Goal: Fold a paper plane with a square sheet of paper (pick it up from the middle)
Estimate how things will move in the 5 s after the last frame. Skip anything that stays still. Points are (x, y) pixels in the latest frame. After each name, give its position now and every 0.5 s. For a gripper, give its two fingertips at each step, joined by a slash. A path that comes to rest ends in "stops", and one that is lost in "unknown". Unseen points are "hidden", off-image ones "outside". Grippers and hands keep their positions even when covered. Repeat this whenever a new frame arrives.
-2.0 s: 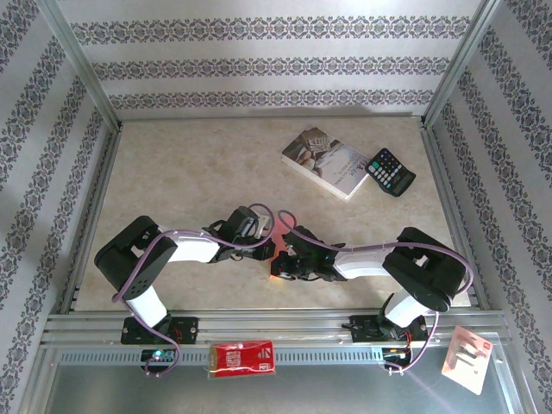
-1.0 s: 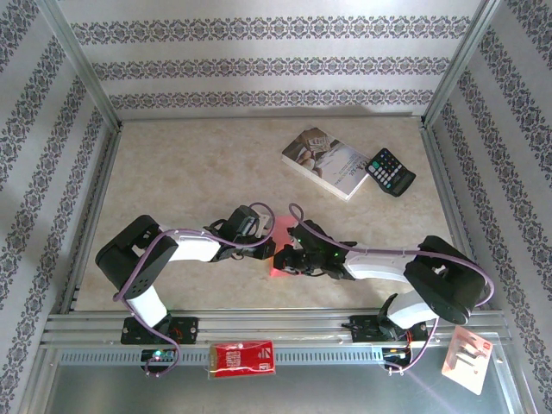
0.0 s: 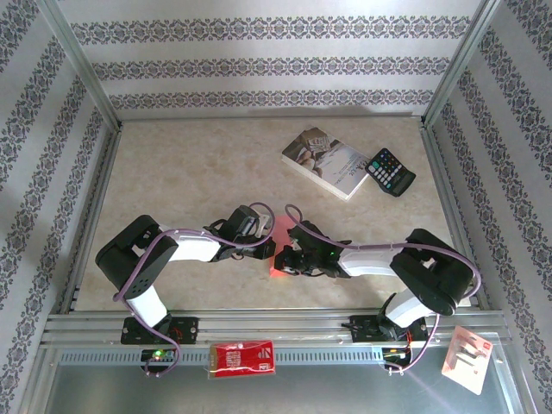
robot's left gripper: (274, 250)/(274, 250) (274, 250)/(274, 250) (274, 250)/(274, 250) (274, 250)/(274, 250) (274, 250)/(274, 250) (274, 250)/(274, 250) (263, 248)/(271, 250) (273, 267)/(273, 267) (277, 266)/(277, 266) (274, 266)/(274, 266) (273, 266)/(273, 266)
robot's right gripper: (275, 266)/(275, 266) (276, 264)/(276, 264) (276, 263)/(276, 263) (288, 243)/(288, 243) (286, 246)/(286, 246) stops

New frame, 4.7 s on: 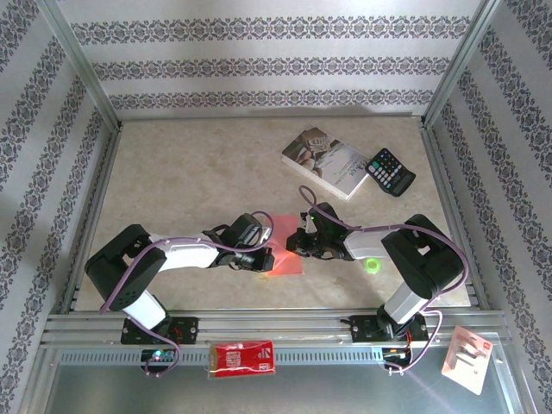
robot's right gripper: (286, 248)/(286, 248) (287, 247)/(287, 247) (280, 249)/(282, 249) (280, 259)/(280, 259) (290, 248)/(290, 248) (303, 234)/(303, 234) (286, 248)/(287, 249) stops

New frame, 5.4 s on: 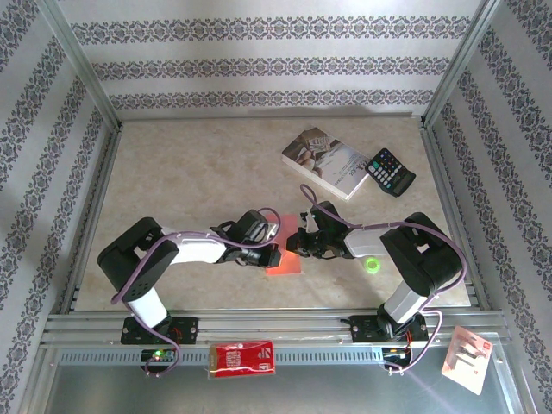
robot's left gripper: (280, 263)/(280, 263) (274, 266)/(275, 266) (271, 253)/(272, 253) (274, 254)/(274, 254) (276, 255)/(278, 255) (279, 265)/(279, 265) (275, 270)/(275, 270) (270, 274)/(270, 274) (266, 277)/(266, 277) (270, 259)/(270, 259) (271, 256)/(271, 256)

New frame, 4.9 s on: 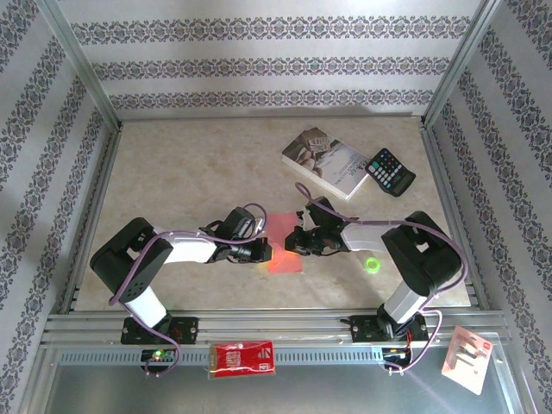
red folded paper sheet: (283, 243) (283, 243) (283, 243) (283, 243) (283, 242) (283, 241) (283, 241) (283, 241) (303, 219) (288, 231) (270, 247)
robot's left gripper: (272, 256)/(272, 256) (271, 257)/(271, 257) (271, 257)/(271, 257) (271, 257)/(271, 257) (271, 257)/(271, 257) (272, 257)/(272, 257) (272, 257)/(272, 257) (272, 257)/(272, 257) (265, 233)/(275, 231) (231, 218)/(242, 212) (245, 232)/(252, 227)
robot's right gripper: (285, 248)/(286, 249) (298, 256)/(304, 257) (295, 265)/(304, 267) (292, 263)/(301, 265) (292, 264)/(300, 266) (283, 257)/(292, 259) (286, 254)/(296, 257) (294, 260)/(296, 261) (307, 241)/(307, 241) (287, 257)/(287, 257) (268, 271)/(268, 271)

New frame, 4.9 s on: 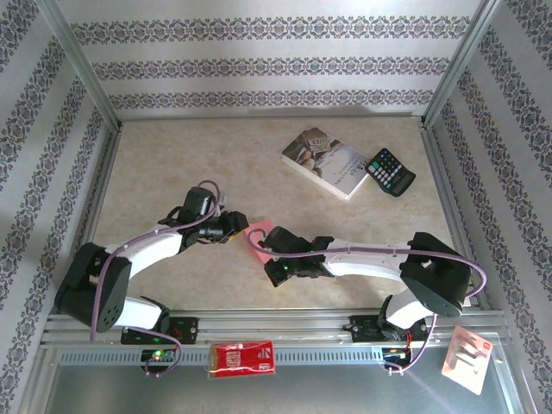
robot's left gripper: (242, 231)/(249, 225) (257, 229)/(264, 224) (259, 234)/(266, 230) (261, 234)/(268, 231) (267, 232)/(274, 229) stops
robot's right gripper: (270, 271)/(270, 271) (263, 271)/(264, 271) (261, 272)/(265, 271) (262, 268)/(266, 265) (261, 263)/(262, 262) (269, 262)/(271, 261) (276, 254)/(277, 253) (280, 253)/(281, 252) stops

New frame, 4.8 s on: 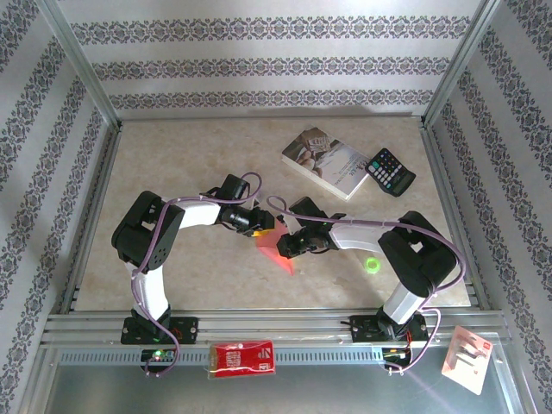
robot's left gripper: (268, 232)/(275, 229) (268, 232)/(275, 229) (268, 232)/(275, 229) (268, 232)/(275, 229) (268, 232)/(275, 229) (268, 232)/(275, 229) (268, 232)/(276, 229) (267, 226)/(275, 223) (255, 227)/(261, 225) (281, 257)/(282, 257) (284, 262)/(285, 262)

